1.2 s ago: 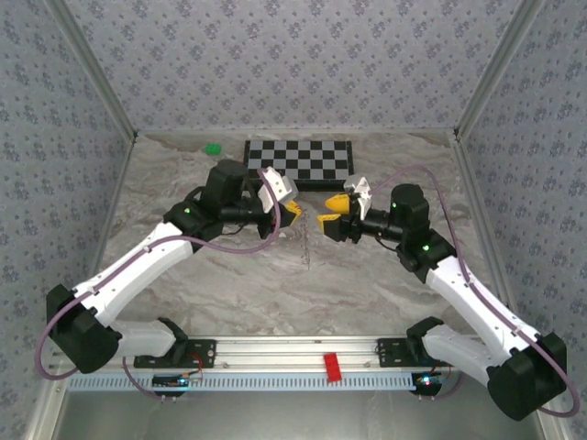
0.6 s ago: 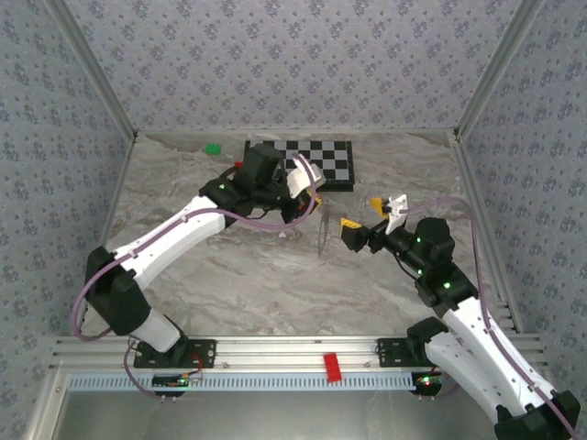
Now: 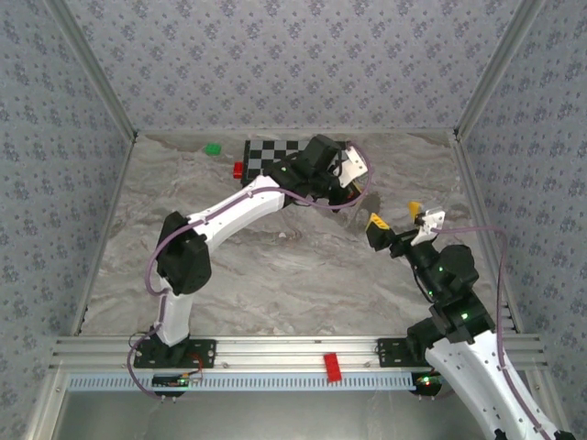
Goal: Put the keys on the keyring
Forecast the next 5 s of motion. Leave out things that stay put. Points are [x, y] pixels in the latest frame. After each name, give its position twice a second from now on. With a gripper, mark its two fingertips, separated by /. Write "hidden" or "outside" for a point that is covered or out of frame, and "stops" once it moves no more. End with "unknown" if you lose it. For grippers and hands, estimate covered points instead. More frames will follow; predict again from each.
grey metal keyring plate: [362, 212] [346, 224] [338, 230] [330, 235] [323, 240] [319, 244] stops
key with red tag: [351, 196] hidden hidden hidden hidden hidden hidden [275, 257] stops
robot's left gripper: [360, 195]/[360, 195] [336, 207]/[336, 207] [320, 207]/[321, 207] [306, 217]/[306, 217] [290, 232]/[290, 232] [282, 244]/[282, 245] [273, 252]/[280, 257] [251, 221]/[267, 229] [164, 215]/[201, 208] [142, 220]/[176, 207] [156, 218]/[189, 212]
robot's right gripper: [373, 214]/[407, 205] [370, 214]/[403, 206] [365, 214]/[399, 206] [363, 214]/[396, 205] [362, 215]/[395, 206] [361, 215]/[393, 206] [360, 216]/[392, 206] [360, 216]/[392, 206] [372, 211]/[406, 209] [386, 216]/[421, 218] [401, 213]/[434, 218]

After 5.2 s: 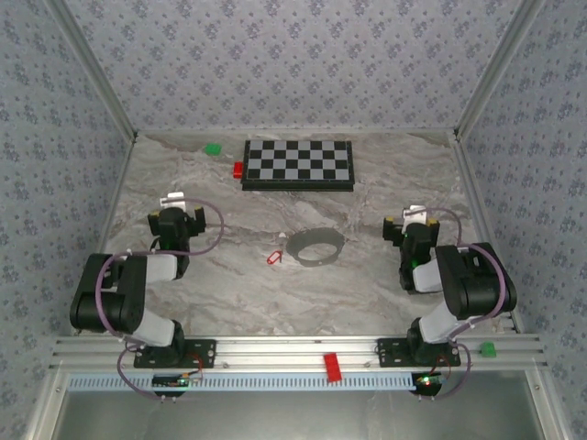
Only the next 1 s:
robot's right gripper: [394, 218]/[426, 220] [399, 207]/[431, 211] [399, 208]/[431, 213]

